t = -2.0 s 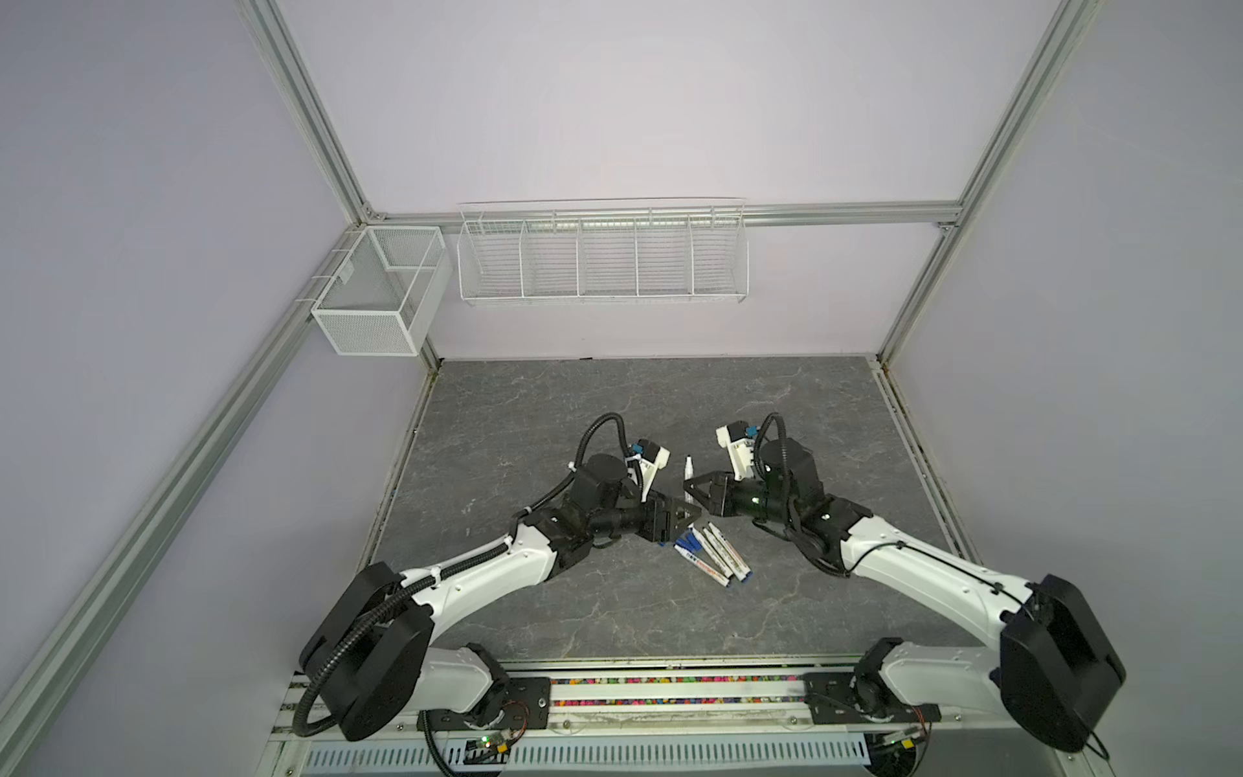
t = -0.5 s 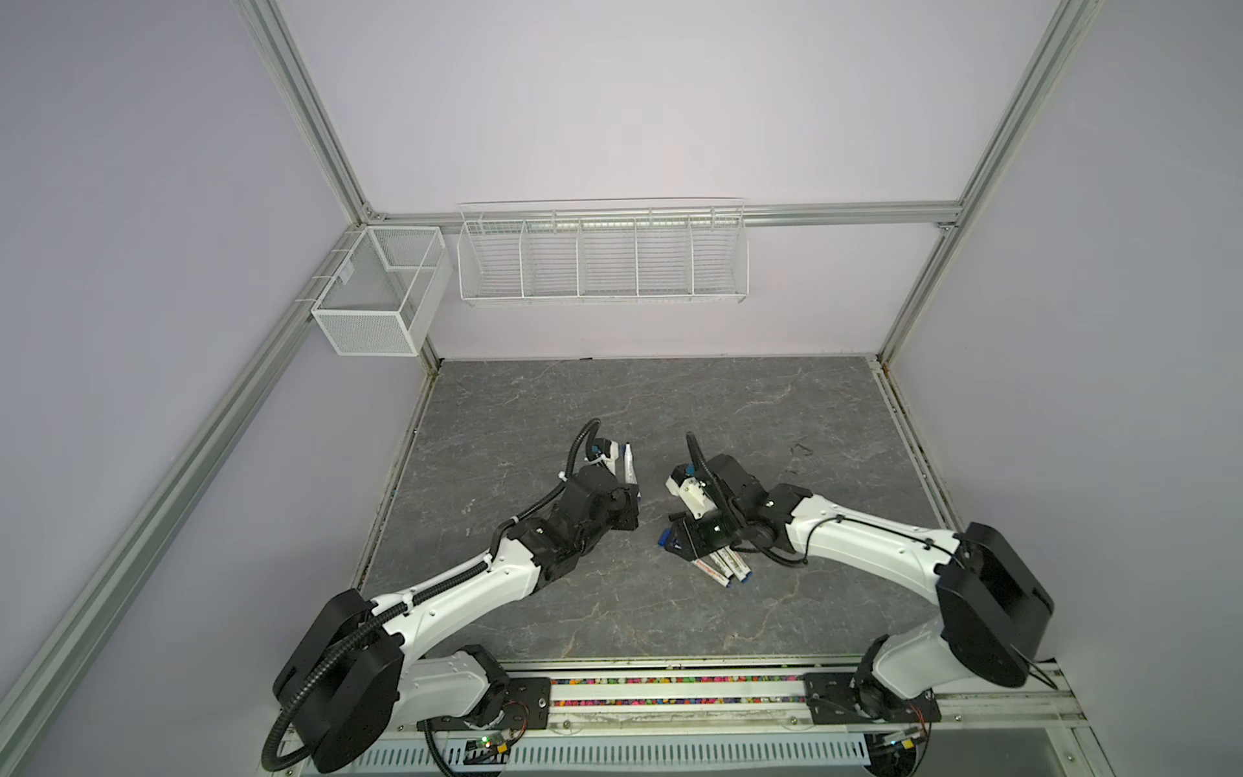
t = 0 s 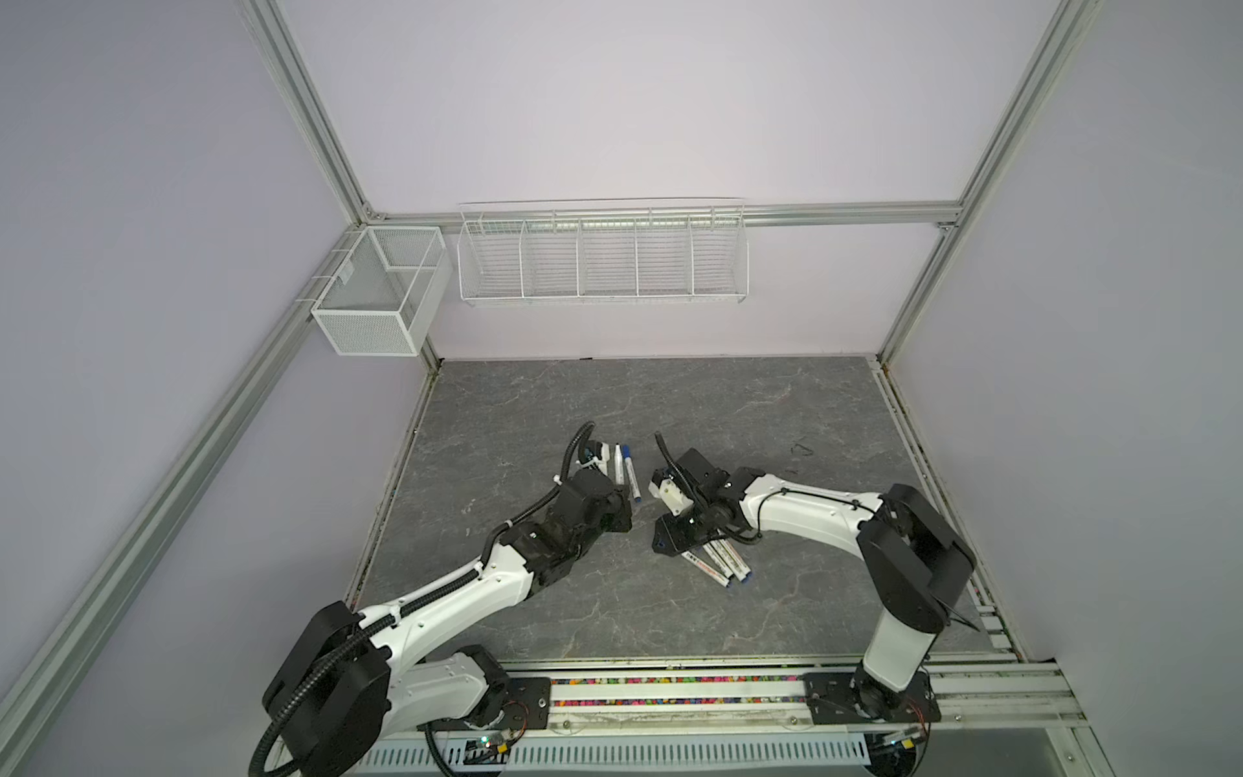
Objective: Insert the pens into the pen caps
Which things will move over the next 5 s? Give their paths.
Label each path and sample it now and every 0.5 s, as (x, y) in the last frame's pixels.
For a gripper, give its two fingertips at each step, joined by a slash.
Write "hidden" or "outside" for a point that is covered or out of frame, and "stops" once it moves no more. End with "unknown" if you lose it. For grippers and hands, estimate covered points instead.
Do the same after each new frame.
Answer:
white marker pen: (620, 474) (620, 474) (620, 474) (620, 474) (619, 474) (618, 474) (618, 474) (627, 479) (644, 489) (662, 500) (680, 511)
left gripper: (627, 499)/(618, 497) (627, 499)/(618, 497) (627, 499)/(618, 497) (627, 499)/(618, 497) (627, 499)/(618, 497) (626, 499)/(616, 497) (625, 499)/(616, 497) (635, 502)/(625, 500) (650, 511)/(641, 508) (666, 521)/(657, 516) (682, 530)/(674, 524)
right gripper: (655, 550)/(658, 538) (655, 550)/(658, 541) (652, 547)/(656, 540) (649, 543)/(653, 537) (646, 540)/(650, 534) (640, 535)/(644, 529) (637, 530)/(641, 524) (656, 491)/(660, 485) (668, 478)/(671, 473) (677, 474)/(680, 468) (686, 470)/(689, 464)

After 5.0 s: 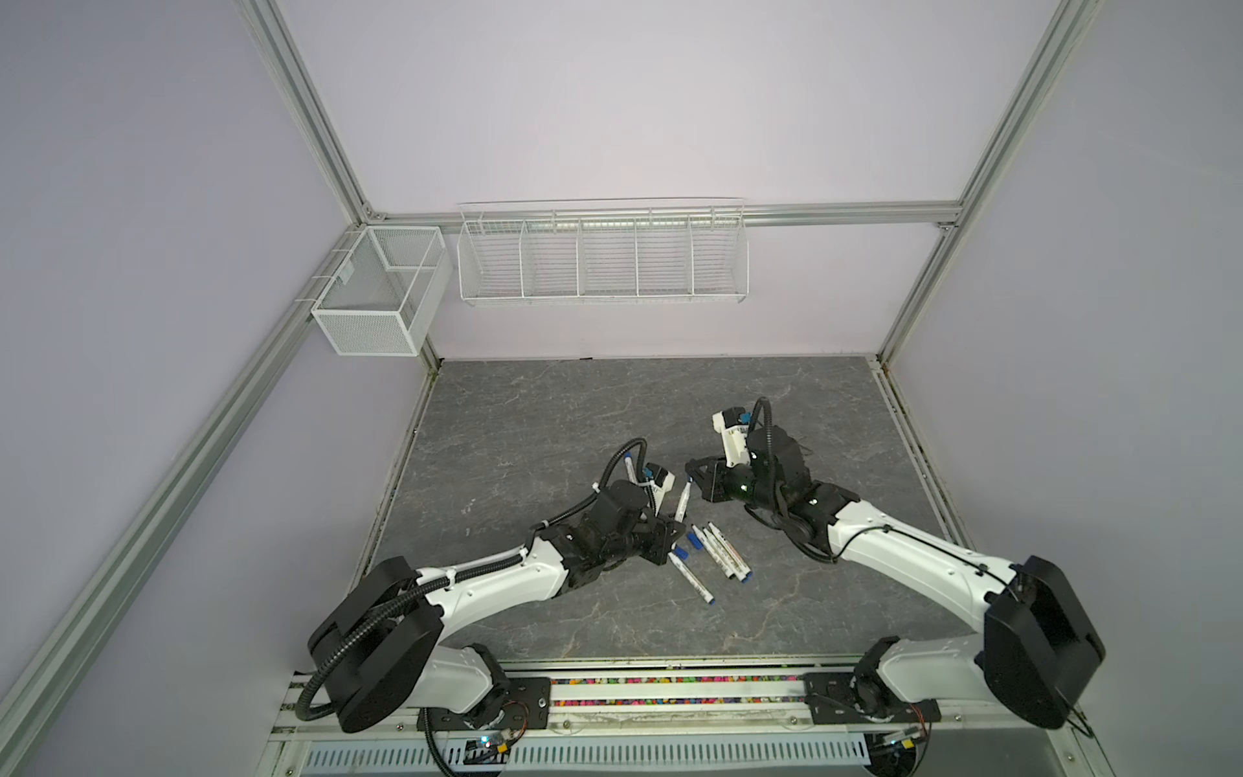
white marker pen: (680, 511) (680, 511) (682, 509) (682, 509) (682, 511) (682, 516) (683, 528) (681, 541) (677, 552) (669, 551) (658, 510)
blue pen cap: (689, 472) (688, 472) (688, 472) (693, 469) (692, 475) (691, 483) (690, 496) (689, 510) (684, 523) (675, 521) (660, 477)
left gripper: (682, 530)/(674, 524) (682, 530)/(674, 524) (684, 528)/(676, 523) (684, 528)/(676, 523) (684, 528)/(676, 523) (684, 533)/(676, 527) (687, 542)/(679, 536) (687, 552)/(680, 547) (684, 564)/(675, 558) (675, 564)/(665, 559) (664, 524)/(655, 520)
right gripper: (686, 470)/(689, 464) (684, 470)/(688, 464) (684, 468)/(688, 462) (689, 465)/(693, 459) (688, 471)/(692, 465) (688, 479)/(691, 472) (692, 492)/(691, 479) (693, 504)/(691, 489) (691, 517)/(688, 506) (678, 521)/(677, 511) (677, 550)/(674, 538)

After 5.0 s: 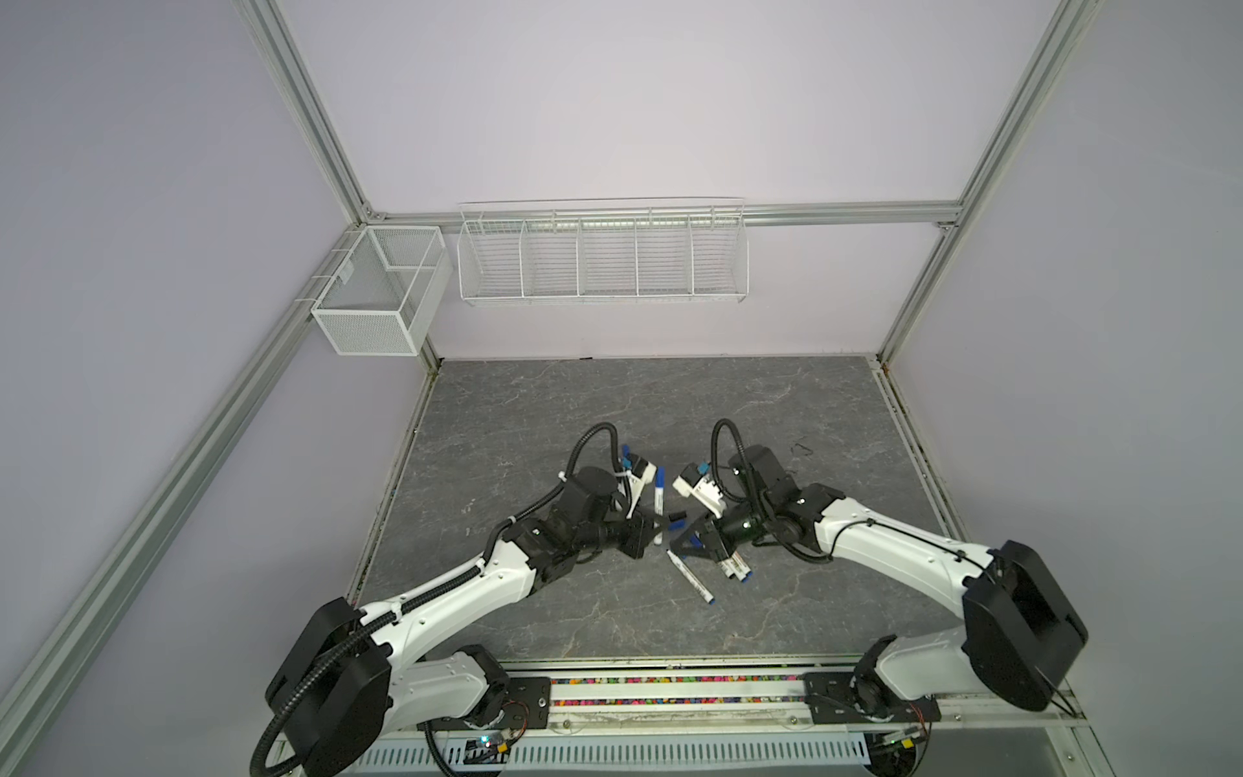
white marker pen: (658, 511) (655, 497) (604, 499) (627, 476) stops
white marker pen: (689, 575) (689, 575) (689, 575) (689, 575) (689, 576) (686, 577) (678, 556) (680, 492) (666, 482) (666, 486) (631, 486)
blue pen cap: (660, 478) (649, 466) hidden (623, 455) stops
left gripper: (664, 524)/(655, 521) (664, 511)/(655, 507) (612, 513)/(602, 513) (629, 493)/(620, 495) (622, 508)/(614, 488) (611, 525)/(605, 506) (622, 531)/(618, 512) (666, 531)/(661, 516) (678, 507)/(668, 495) (672, 503)/(662, 497) (642, 509)/(631, 506)
right gripper: (676, 552)/(672, 540) (697, 524)/(699, 517) (705, 517)/(705, 511) (707, 526)/(709, 521) (688, 582)/(700, 571) (680, 589)/(691, 580) (678, 565)/(685, 559) (676, 490)/(678, 483) (664, 482)/(666, 476) (672, 488)/(674, 478) (682, 527)/(684, 518)

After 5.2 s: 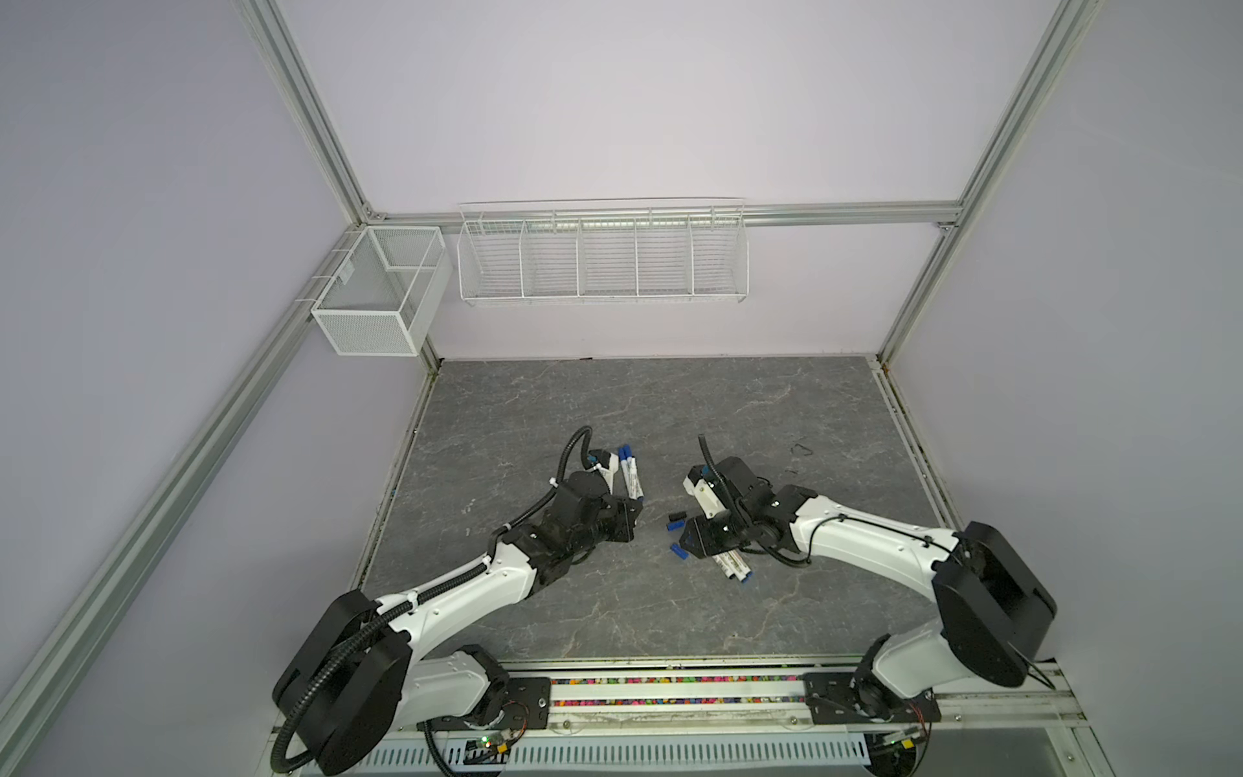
left gripper: (629, 509)/(618, 507) (629, 509)/(618, 507) (629, 510)/(617, 508) (627, 512)/(616, 510) (628, 513)/(616, 511) (629, 513)/(618, 511) (628, 512)/(617, 510) (623, 509)/(612, 508) (618, 506)/(608, 505) (612, 503)/(602, 503) (604, 503)/(594, 503)
right gripper: (684, 550)/(686, 538) (677, 555)/(682, 545) (669, 557)/(678, 548) (667, 568)/(677, 561) (673, 594)/(685, 589) (682, 620)/(695, 622) (674, 612)/(687, 616) (672, 601)/(686, 605) (671, 590)/(685, 593) (670, 583)/(683, 587) (668, 593)/(683, 597)

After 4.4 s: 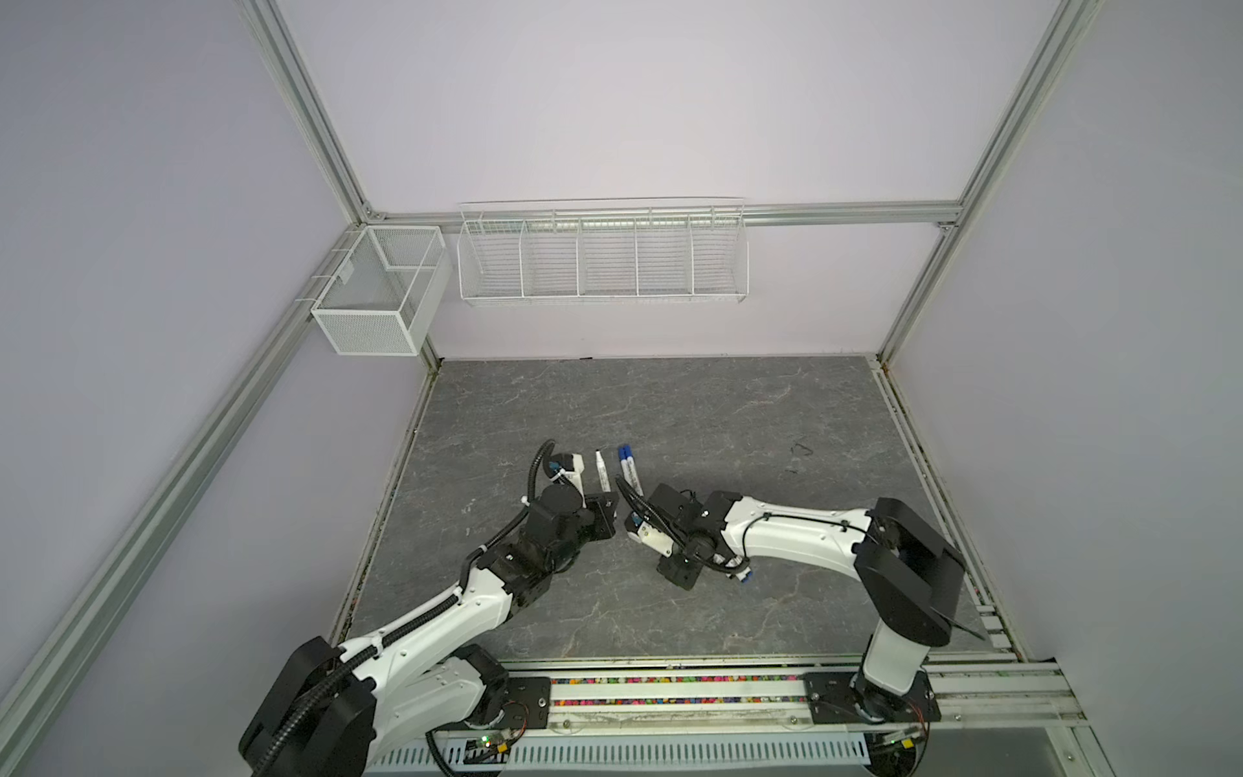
right gripper: (670, 581)/(684, 585) (668, 591)/(683, 595) (667, 602)/(682, 606) (669, 602)/(684, 606) (674, 594)/(688, 598) (675, 590)/(689, 594) (659, 589)/(672, 594) (644, 578)/(656, 584) (647, 575)/(660, 581) stops

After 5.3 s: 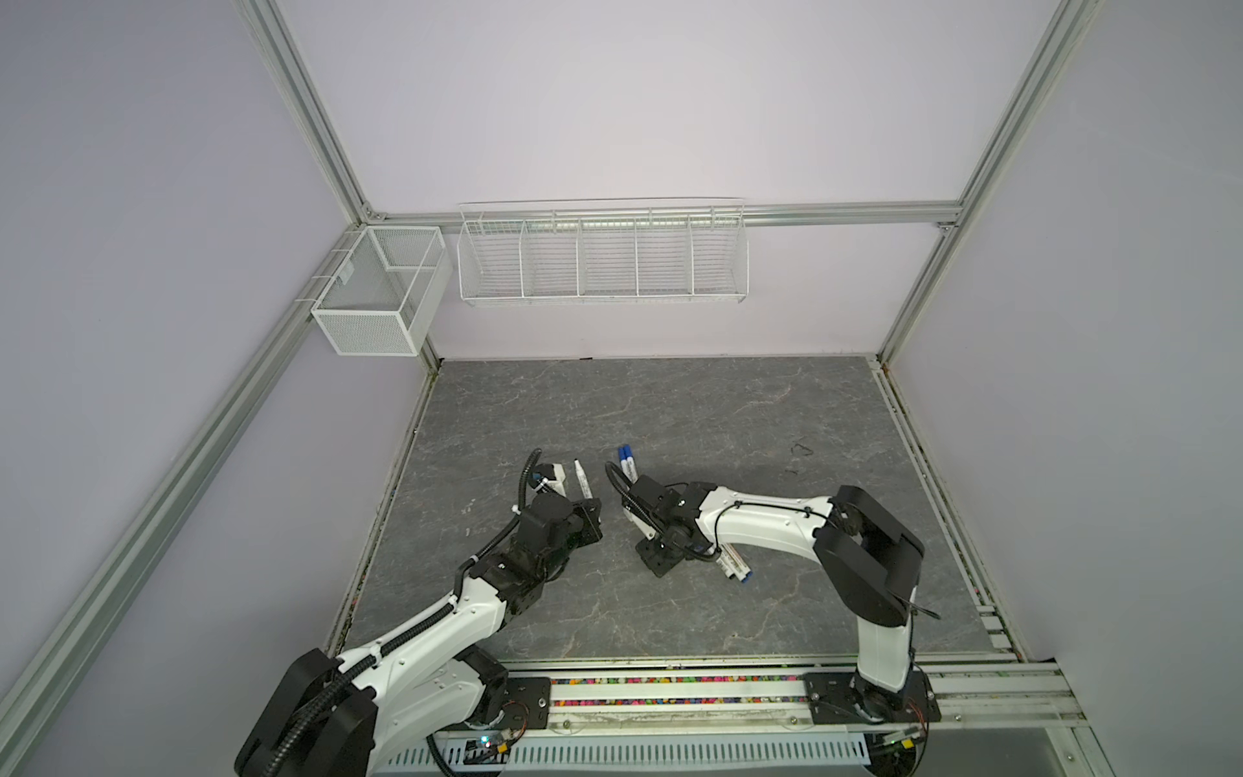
white marker pen: (585, 490) (585, 490) (587, 490) (607, 492) (655, 506) (670, 511) stops
left gripper: (596, 507)/(587, 507) (596, 507)/(587, 507) (598, 507)/(588, 507) (621, 516)/(610, 513) (661, 527)/(650, 522) (672, 530)/(662, 524) stops
right gripper: (649, 565)/(658, 571) (652, 565)/(660, 571) (654, 564)/(662, 570) (677, 538)/(684, 536) (687, 493)/(691, 487) (680, 470)/(683, 464) stops

